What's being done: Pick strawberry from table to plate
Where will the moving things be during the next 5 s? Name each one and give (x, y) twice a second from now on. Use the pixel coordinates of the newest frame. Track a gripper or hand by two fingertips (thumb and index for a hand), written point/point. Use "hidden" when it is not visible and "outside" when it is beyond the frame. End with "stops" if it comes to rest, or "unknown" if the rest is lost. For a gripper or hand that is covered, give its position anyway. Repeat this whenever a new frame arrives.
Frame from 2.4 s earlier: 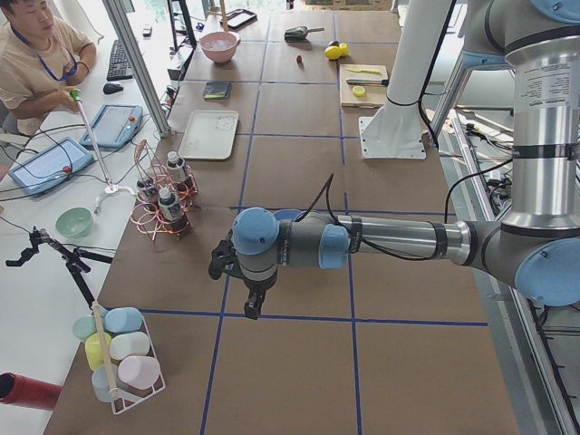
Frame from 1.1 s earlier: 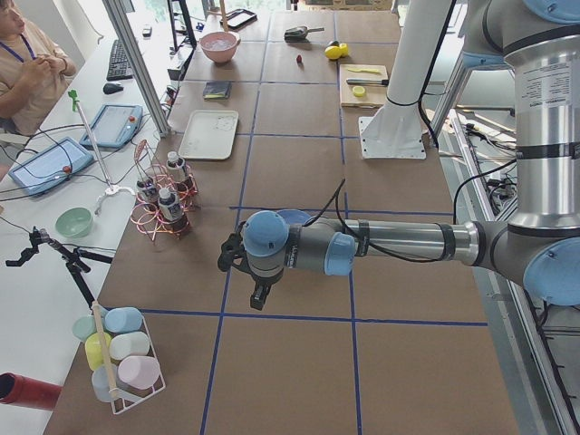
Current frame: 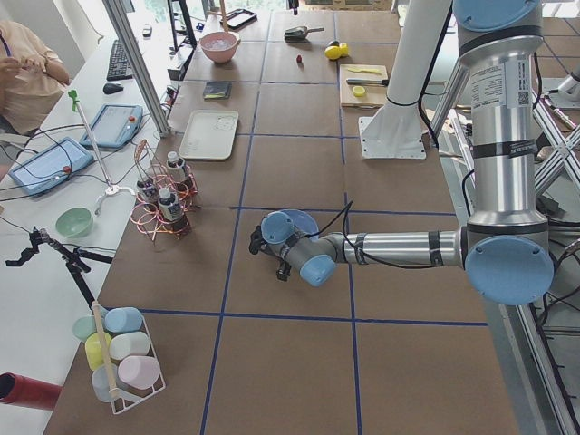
blue plate: (291, 227) (291, 227) (285, 203) (280, 176) (286, 155) (292, 134) stops
human hand on the right: (25, 60)/(20, 64) (18, 48)/(11, 52) (19, 46)/(12, 51) (20, 46)/(13, 52) (19, 45)/(13, 51) (19, 45)/(12, 49) (19, 44)/(11, 49) (18, 44)/(11, 48) (17, 44)/(10, 48) stops
robot's left gripper: (288, 274)/(296, 249) (288, 271)/(296, 249) (286, 253)/(287, 250) (276, 205)/(276, 204) (294, 155)/(293, 155) (301, 148)/(300, 147) (300, 146)/(299, 144) (300, 132)/(297, 119) (299, 128)/(295, 113) stops
robot's right gripper: (296, 17)/(291, 11) (296, 18)/(292, 12) (296, 18)/(292, 12) (296, 18)/(292, 12) (296, 18)/(291, 12) (296, 19)/(292, 13) (296, 20)/(291, 15) (294, 36)/(290, 30) (295, 60)/(294, 52) (299, 64)/(298, 56) (299, 63)/(299, 60)

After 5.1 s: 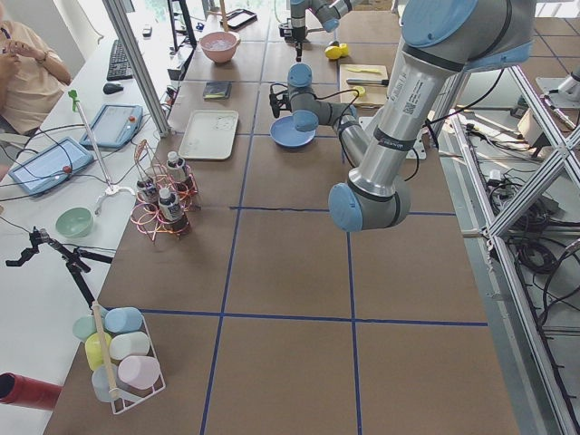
red strawberry: (299, 60) hidden hidden hidden hidden hidden hidden hidden hidden (294, 131) (294, 131)
robot's left gripper: (298, 129)/(295, 113) (295, 130)/(292, 115) (294, 147)/(293, 130) (293, 154)/(290, 136) (292, 154)/(290, 135) (292, 154)/(290, 135) (292, 154)/(290, 135) (293, 155)/(290, 136) (292, 170)/(291, 149) (280, 204)/(285, 182) (277, 251)/(290, 228)
robot's right gripper: (299, 63)/(298, 60) (292, 73)/(292, 71) (293, 105)/(295, 103) (293, 130)/(295, 127) (293, 136)/(295, 133) (293, 136)/(295, 133) (293, 136)/(295, 133) (291, 133)/(296, 124) (291, 96)/(295, 88) (290, 58)/(290, 50) (290, 30)/(288, 23)

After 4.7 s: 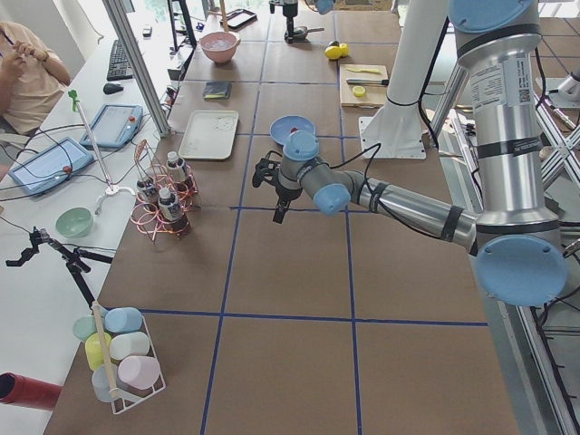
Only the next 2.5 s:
robot's left gripper: (278, 221)/(287, 199) (278, 279)/(293, 253) (286, 303)/(293, 271) (286, 301)/(291, 269) (286, 297)/(292, 266) (288, 297)/(294, 266)
robot's right gripper: (290, 44)/(289, 37) (291, 22)/(289, 16) (293, 14)/(291, 8) (293, 13)/(291, 7) (297, 14)/(295, 9) (298, 14)/(296, 8)

